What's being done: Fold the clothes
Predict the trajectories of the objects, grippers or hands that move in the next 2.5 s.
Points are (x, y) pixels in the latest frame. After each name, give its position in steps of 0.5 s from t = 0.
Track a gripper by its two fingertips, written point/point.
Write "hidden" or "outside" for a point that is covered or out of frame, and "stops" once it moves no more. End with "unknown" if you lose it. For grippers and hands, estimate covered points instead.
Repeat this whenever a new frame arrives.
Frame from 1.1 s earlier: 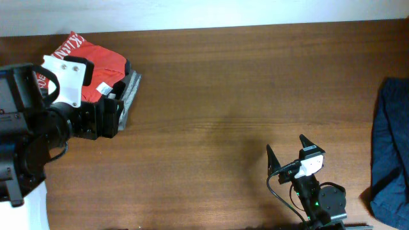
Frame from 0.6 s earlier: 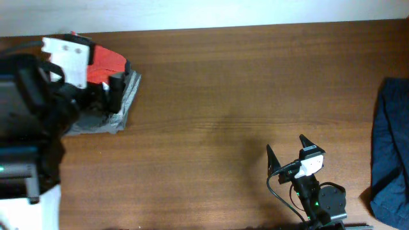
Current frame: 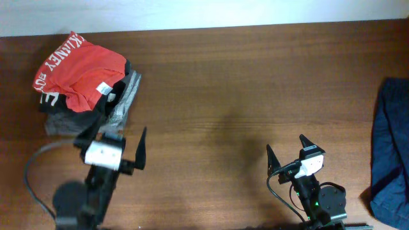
robot's left gripper: (98, 120)/(140, 129) (98, 139)/(139, 144) (108, 142)/(144, 147) stops

